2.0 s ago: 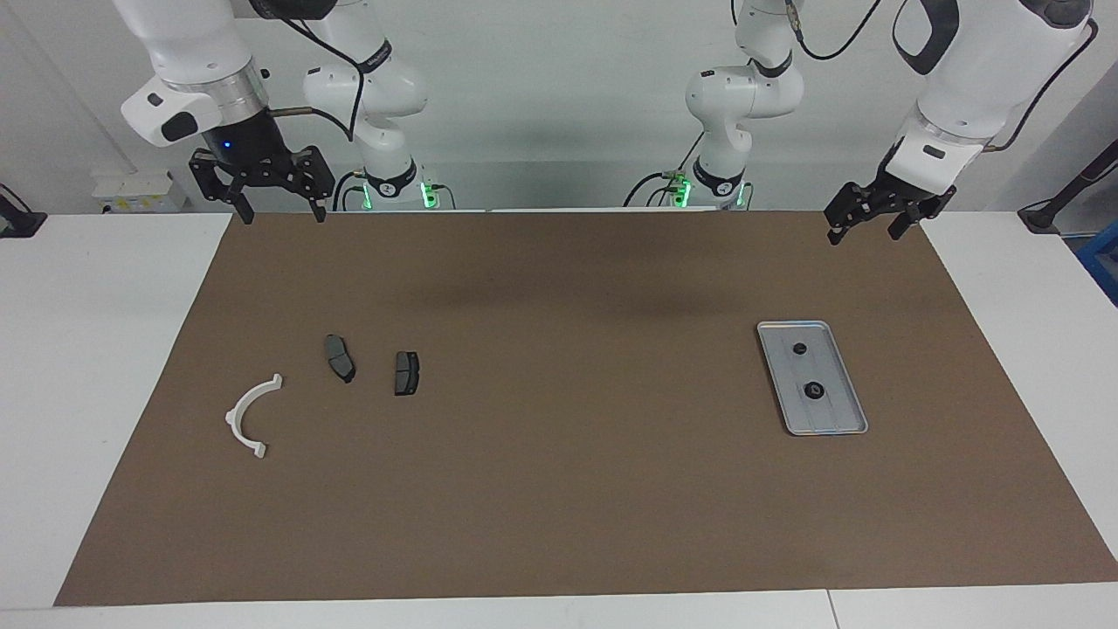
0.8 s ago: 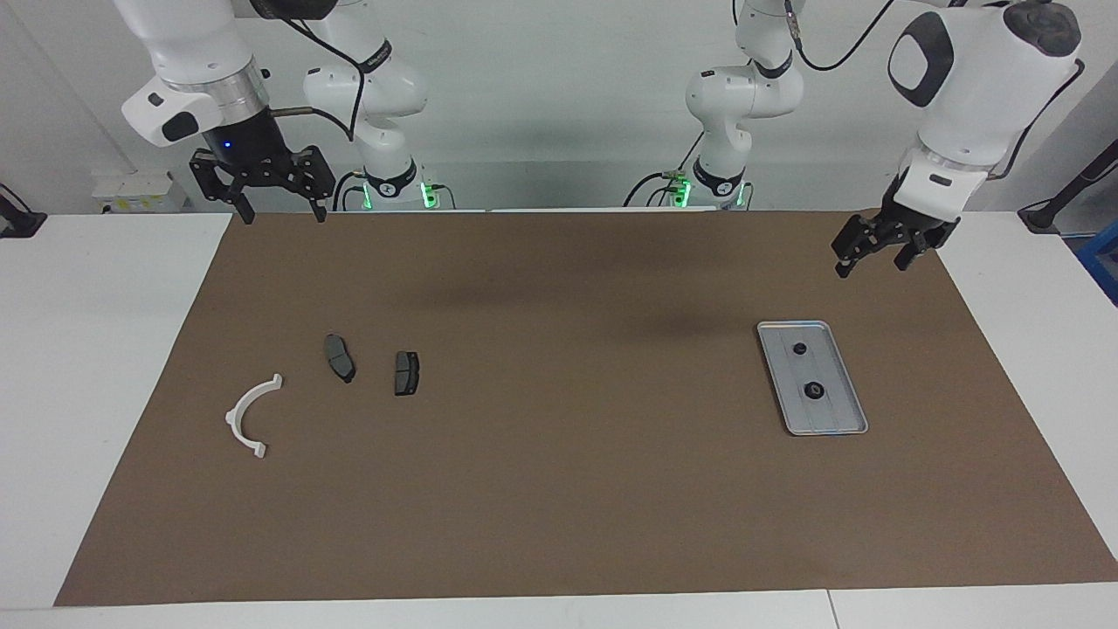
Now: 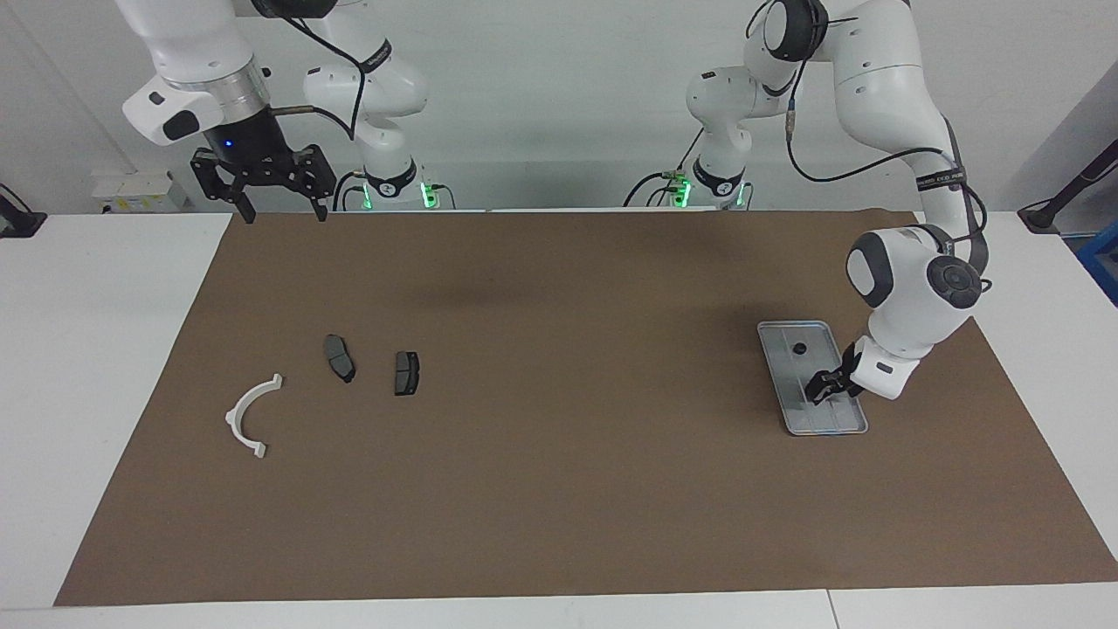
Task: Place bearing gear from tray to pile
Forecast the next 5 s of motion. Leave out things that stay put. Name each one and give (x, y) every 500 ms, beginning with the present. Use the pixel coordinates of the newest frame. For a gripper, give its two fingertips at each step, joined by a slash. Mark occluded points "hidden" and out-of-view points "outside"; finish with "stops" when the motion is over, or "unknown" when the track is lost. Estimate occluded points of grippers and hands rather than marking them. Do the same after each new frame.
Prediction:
large black bearing gear: (814, 390) (814, 390) (797, 389) (717, 385) (623, 381) stops
robot's left gripper: (819, 402)/(852, 394) (803, 397)/(833, 390) (808, 393)/(823, 390) (699, 389)/(714, 381) (611, 391)/(625, 384) (609, 391)/(629, 382) (677, 364)/(721, 352) (794, 338)/(838, 335) (794, 346)/(822, 344) stops
robot's right gripper: (253, 218)/(320, 217) (253, 217)/(319, 214) (248, 217)/(314, 215) (242, 216)/(309, 215) (242, 216)/(308, 215) (247, 216)/(313, 215) (350, 248)/(409, 251) (500, 304)/(549, 315) (581, 343)/(627, 359) (597, 372)/(642, 389) (599, 376)/(640, 392)

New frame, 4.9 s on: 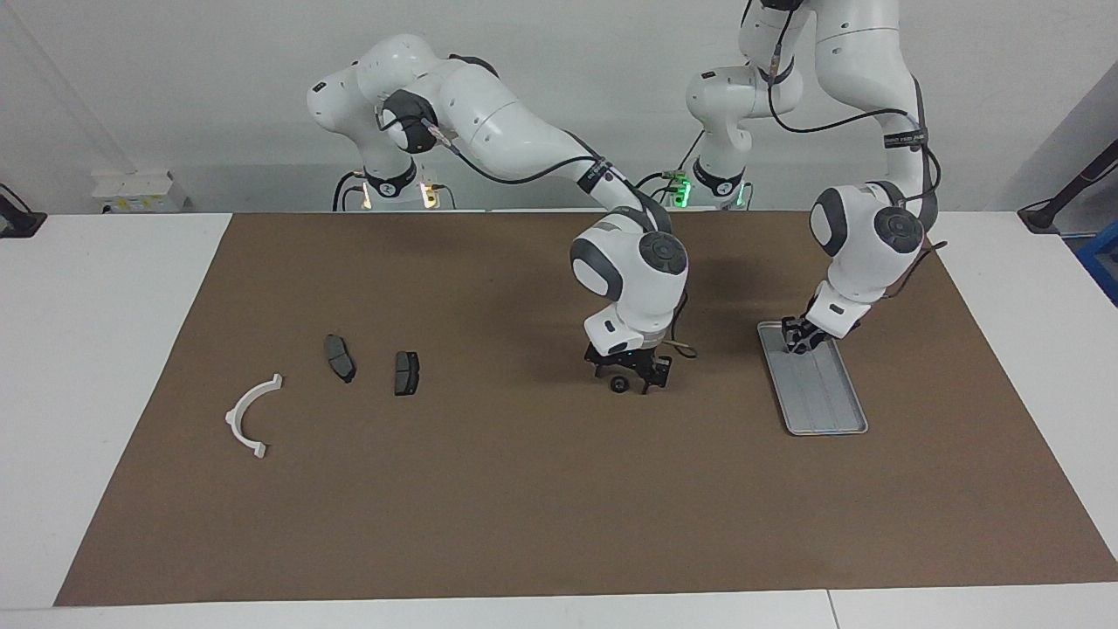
large black bearing gear: (618, 384) (618, 384) (618, 384) (604, 383) (483, 384) (312, 416) (321, 456) (329, 463) stops
small black bearing gear: (800, 348) (800, 346) (802, 337) (795, 320) (717, 342) (614, 382) (625, 391) (629, 393) (636, 393) stops
robot's left gripper: (792, 349)/(814, 347) (794, 351)/(808, 349) (805, 338)/(816, 337) (798, 321)/(809, 318) (704, 338)/(715, 334) (614, 386)/(625, 382) (625, 397)/(635, 392) (629, 400)/(641, 394) (723, 374)/(765, 354) (835, 266)/(885, 252) (832, 262)/(882, 250)
robot's right gripper: (599, 376)/(642, 392) (599, 378)/(635, 392) (609, 383)/(628, 390) (600, 387)/(616, 394) (450, 355)/(472, 357) (305, 420)/(327, 416) (311, 459)/(332, 455) (321, 466)/(341, 462) (335, 431)/(386, 427) (513, 337)/(564, 349) (591, 349)/(637, 364)

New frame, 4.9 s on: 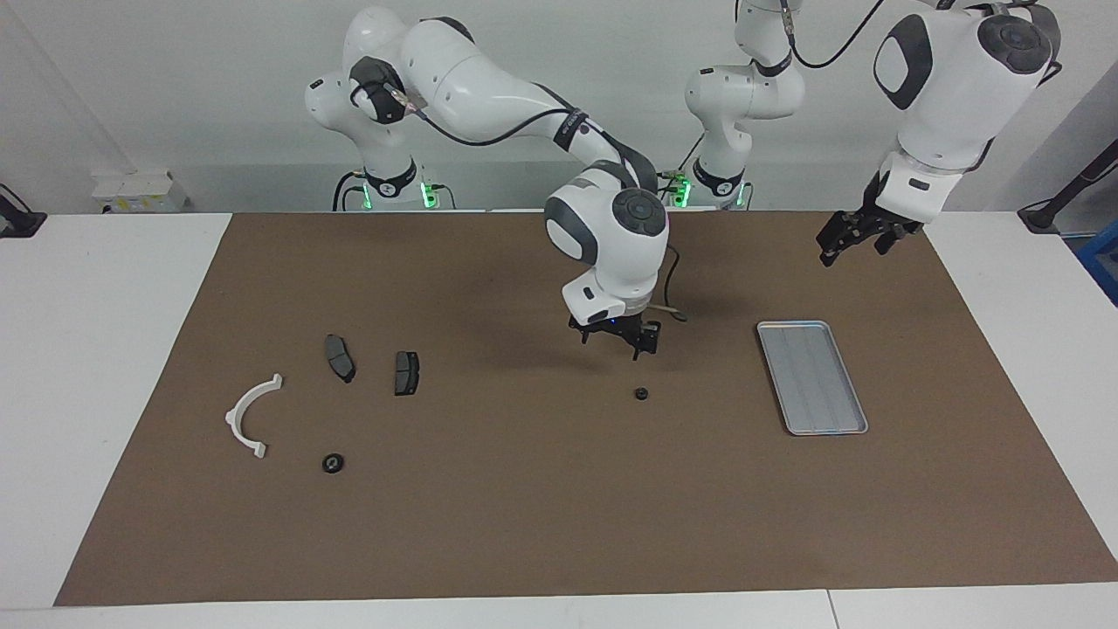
small black bearing gear: (641, 393) (641, 393) (641, 393) (641, 393) (633, 391) (624, 393) (518, 418) (422, 458) (400, 470) stops
robot's left gripper: (830, 261)/(880, 249) (832, 266)/(882, 256) (830, 242)/(882, 232) stops
robot's right gripper: (586, 342)/(632, 358) (604, 368)/(648, 383) (608, 373)/(652, 388) (605, 379)/(648, 394) (620, 387)/(640, 394) (624, 389)/(635, 393) (523, 404)/(536, 407) (399, 465)/(413, 464) (391, 467)/(404, 466) (362, 458)/(414, 455) (334, 442)/(393, 440)

